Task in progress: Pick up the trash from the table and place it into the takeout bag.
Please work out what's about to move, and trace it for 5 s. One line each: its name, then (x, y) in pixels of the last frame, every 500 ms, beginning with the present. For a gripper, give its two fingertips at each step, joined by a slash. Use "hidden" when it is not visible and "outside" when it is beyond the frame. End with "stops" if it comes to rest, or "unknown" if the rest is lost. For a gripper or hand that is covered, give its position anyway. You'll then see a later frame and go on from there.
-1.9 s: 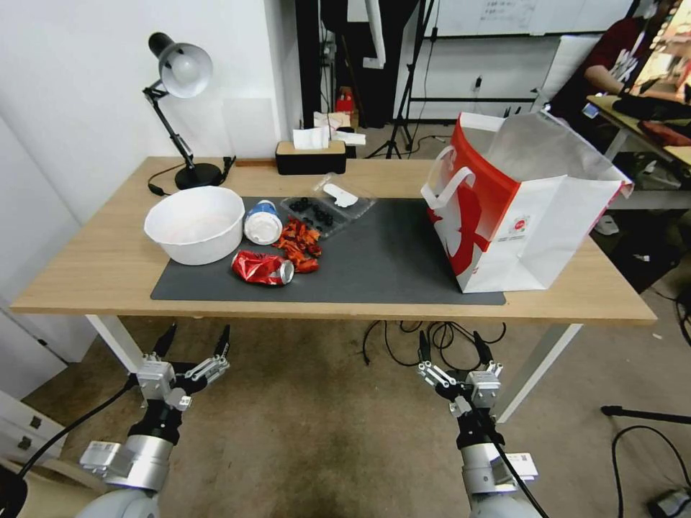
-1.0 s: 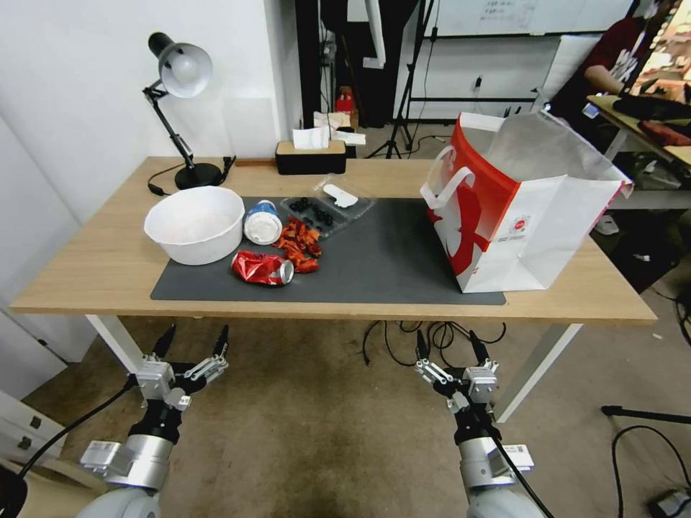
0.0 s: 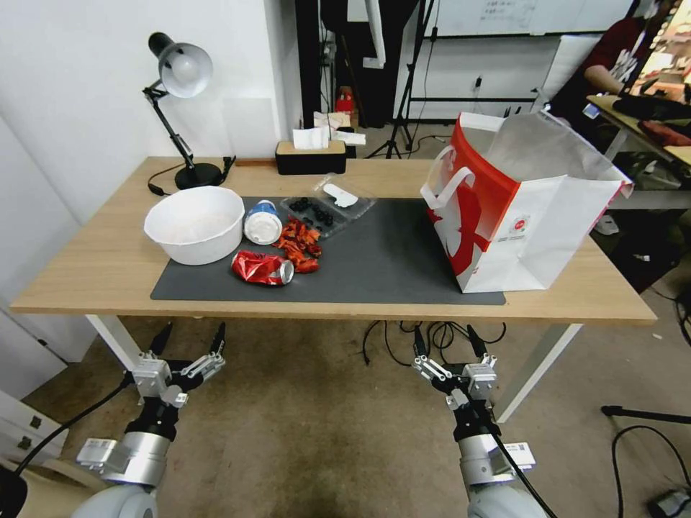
crushed red soda can: (262, 269) (262, 269) (262, 269) (262, 269) (266, 266) (267, 265) (268, 263) (268, 262) (271, 256) (277, 231) (294, 180)
robot's left gripper: (171, 323)/(222, 324) (150, 287)/(203, 284) (210, 282)/(230, 250) (236, 280)/(257, 252) (242, 275)/(263, 248) (245, 277)/(268, 252) (252, 268)/(275, 245) (255, 268)/(274, 250) (264, 262)/(269, 257) (266, 252)/(266, 252) (283, 183)/(283, 183)

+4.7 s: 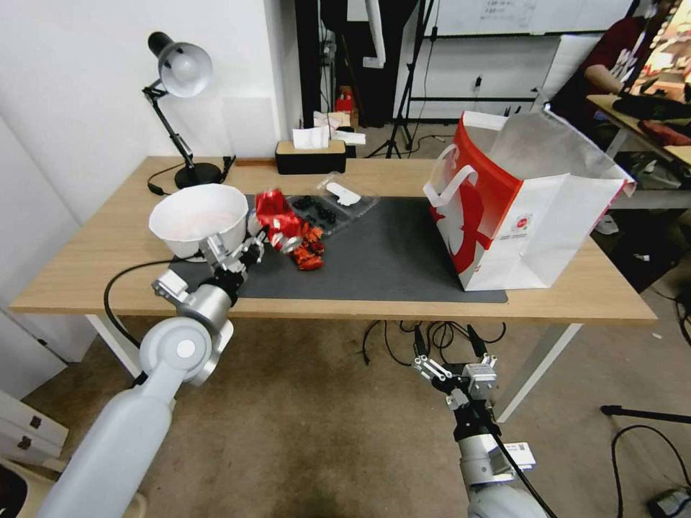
crushed red soda can: (280, 220) (345, 159) (455, 113) (544, 116) hidden hidden hidden hidden hidden hidden hidden
robot's left gripper: (267, 227)/(267, 227) (319, 149)/(319, 149) (434, 107)/(434, 107) (549, 107)/(550, 107) (533, 122)/(540, 127) (453, 100)/(490, 113) (302, 174)/(345, 191) (221, 253)/(270, 265) (172, 310)/(224, 314) (180, 319)/(230, 322) (172, 303)/(222, 306)

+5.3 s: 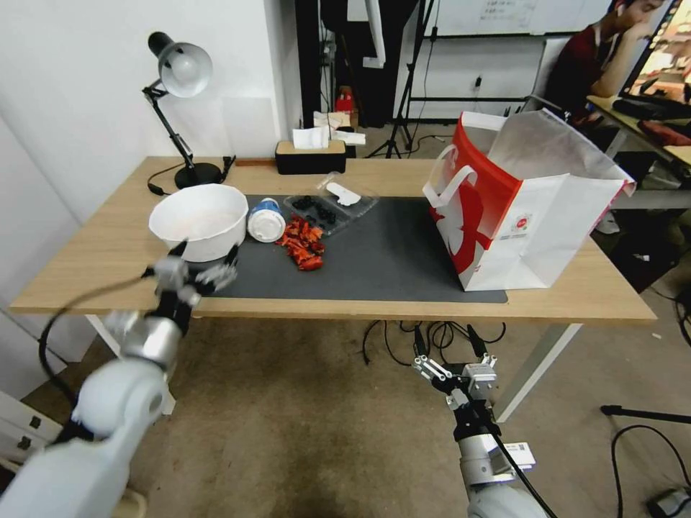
white plastic bowl: (199, 222) (199, 222) (199, 222) (199, 222) (199, 222) (193, 216) (184, 226) stops
robot's left gripper: (187, 241)/(235, 245) (208, 155)/(254, 166) (256, 156)/(296, 166) (263, 174)/(300, 182) (248, 185)/(286, 186) (249, 200)/(287, 199) (252, 195)/(290, 193) (254, 206)/(291, 204) (251, 207)/(288, 205) (253, 212)/(282, 211) (256, 213)/(279, 212)

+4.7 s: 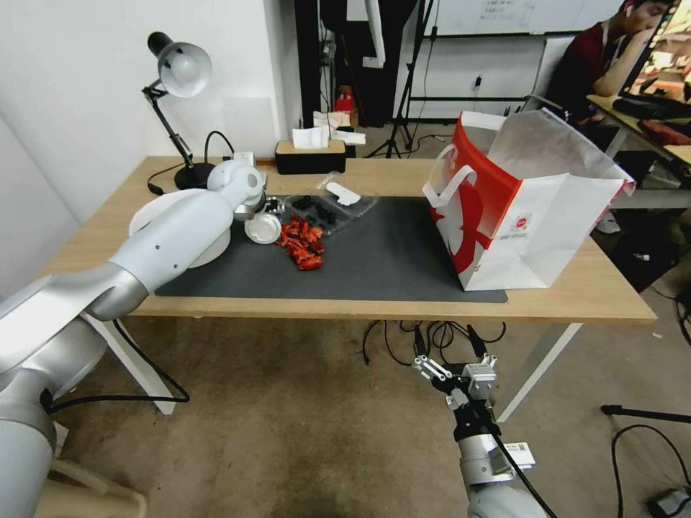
blue and white paper cup: (263, 221) (269, 210) (322, 143) (484, 68) (573, 123) hidden hidden hidden hidden hidden hidden
robot's left gripper: (255, 213)/(279, 211) (261, 209)/(284, 207) (301, 113)/(323, 106) (491, 31)/(524, 29) (582, 116)/(609, 131) (559, 94)/(607, 117) (449, 56)/(496, 82) (284, 154)/(328, 175) (222, 264)/(270, 274) (205, 308)/(252, 316) (205, 309)/(252, 316)

